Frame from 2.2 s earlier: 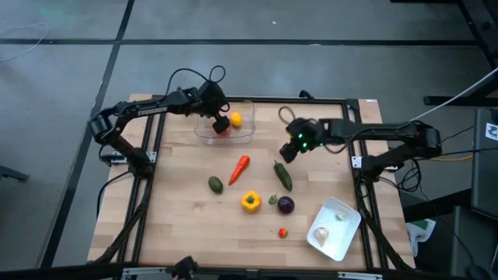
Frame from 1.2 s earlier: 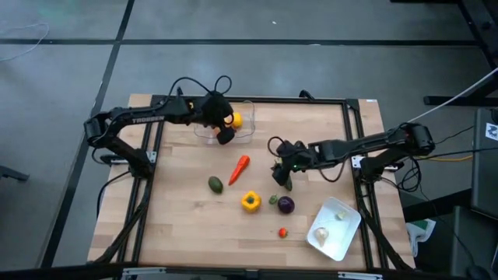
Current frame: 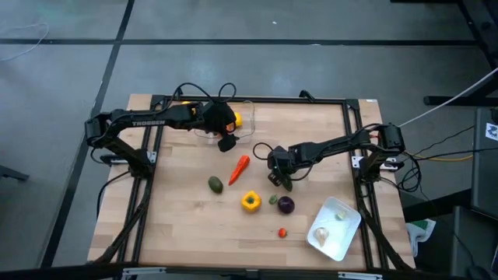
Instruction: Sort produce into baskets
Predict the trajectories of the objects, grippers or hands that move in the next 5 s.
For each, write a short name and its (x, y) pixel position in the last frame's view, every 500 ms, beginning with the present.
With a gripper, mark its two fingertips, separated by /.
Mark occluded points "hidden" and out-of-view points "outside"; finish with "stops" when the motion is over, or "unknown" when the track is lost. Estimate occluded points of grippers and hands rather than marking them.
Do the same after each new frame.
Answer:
robot's left gripper: (232, 123)/(239, 139) (232, 123)/(239, 139) (232, 123)/(239, 139) (232, 123)/(239, 139) (232, 123)/(239, 139) (232, 123)/(239, 139) (232, 123)/(239, 139) (232, 123)/(239, 139) (219, 132)/(225, 147) (199, 161)/(216, 163) (202, 180)/(220, 177)
robot's right gripper: (277, 173)/(284, 166) (278, 173)/(283, 168) (274, 175)/(278, 170) (297, 202)/(299, 195) (327, 218)/(329, 210) (330, 211)/(332, 203) (333, 213)/(335, 203) (332, 216)/(336, 200) (332, 216)/(335, 200) (327, 221)/(331, 205) (323, 221)/(327, 205)

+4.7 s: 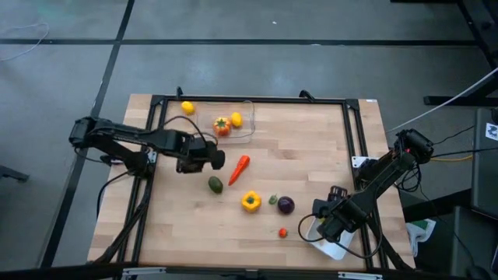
robot's left gripper: (202, 171)/(220, 168) (205, 182)/(222, 178) (209, 186)/(226, 183) (212, 186)/(227, 185) (217, 178)/(228, 178) (216, 130)/(227, 129) (207, 112)/(218, 116) (209, 115)/(218, 122) (206, 112)/(216, 119) (206, 111)/(216, 119) (207, 102)/(218, 110)

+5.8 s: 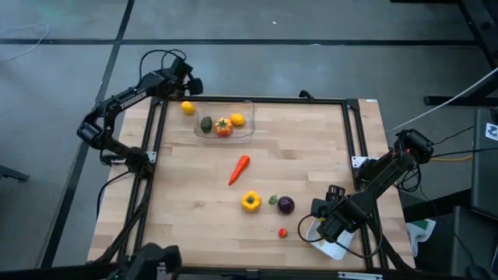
yellow lemon: (188, 107) (188, 107) (188, 107) (188, 107) (188, 104) (191, 100) hidden hidden (212, 116) (217, 122) (217, 122)
robot's left gripper: (179, 94)/(192, 91) (177, 107)/(189, 103) (182, 112)/(194, 107) (183, 110)/(192, 106) (184, 109)/(193, 106) (184, 97)/(193, 94) (204, 103)/(212, 106) (210, 109)/(218, 115) (207, 110)/(215, 119) stops
robot's right gripper: (322, 221)/(326, 205) (322, 221)/(326, 205) (321, 220)/(325, 204) (321, 220)/(325, 204) (321, 220)/(325, 204) (321, 220)/(325, 204) (321, 220)/(325, 204) (321, 220)/(325, 204) (321, 220)/(325, 204) (314, 215)/(317, 198) (295, 210)/(299, 194)

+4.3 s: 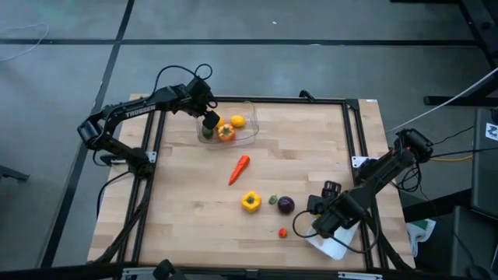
robot's right gripper: (318, 217)/(321, 201) (303, 209)/(307, 194) (289, 205)/(294, 190) (288, 206)/(293, 192) (287, 209)/(293, 191) (284, 208)/(290, 192) (284, 209)/(290, 193) (283, 212)/(290, 196) (284, 210)/(289, 198) (298, 233)/(301, 219) (327, 244)/(332, 228)

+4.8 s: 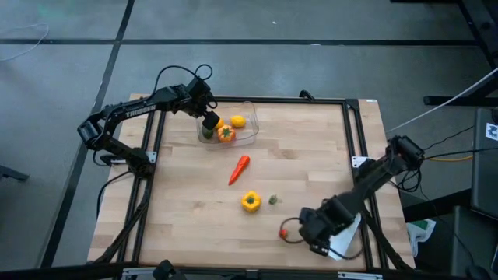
orange carrot: (240, 169) (240, 169) (240, 169) (240, 169) (240, 169) (240, 169) (240, 169) (241, 169) (247, 170) (256, 174) (261, 175)
robot's left gripper: (207, 111)/(215, 119) (207, 111)/(215, 119) (207, 111)/(215, 119) (212, 106)/(221, 115) (231, 124)/(237, 136) (234, 149)/(239, 161) (232, 161)/(239, 173) (235, 167)/(241, 177) (242, 171)/(244, 175) (255, 173)/(256, 178) (261, 173)/(261, 178)
robot's right gripper: (318, 241)/(323, 226) (332, 248)/(335, 231) (331, 249)/(334, 232) (330, 251)/(334, 230) (311, 229)/(314, 207) (282, 193)/(281, 172) (270, 176)/(268, 156) (266, 176)/(265, 156) (263, 176)/(262, 155) (269, 183)/(266, 163) (273, 182)/(272, 162)

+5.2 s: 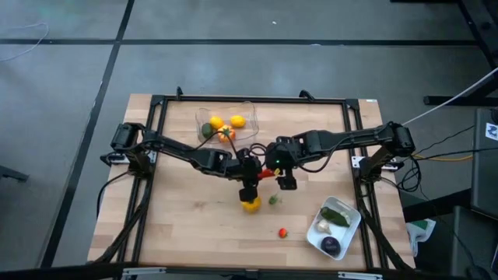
dark green cucumber: (335, 217) (335, 217) (335, 217) (335, 217) (335, 217) (335, 217) hidden (335, 217) (333, 220) (332, 224) (330, 228)
orange carrot: (262, 175) (265, 177) (265, 176) (265, 176) (287, 186) hidden (333, 215) (338, 217) (338, 216) (336, 215) (334, 213)
white garlic bulb: (323, 226) (323, 226) (323, 226) (323, 226) (323, 226) (323, 226) (323, 226) (323, 226) (321, 229) (319, 233) (317, 236)
robot's right gripper: (276, 178)/(275, 158) (280, 178)/(279, 159) (279, 178)/(278, 164) (280, 179)/(279, 171) (299, 192)/(299, 184) (323, 210)/(324, 201) (344, 226)/(347, 217) (352, 231)/(358, 223) (347, 231)/(353, 224) stops

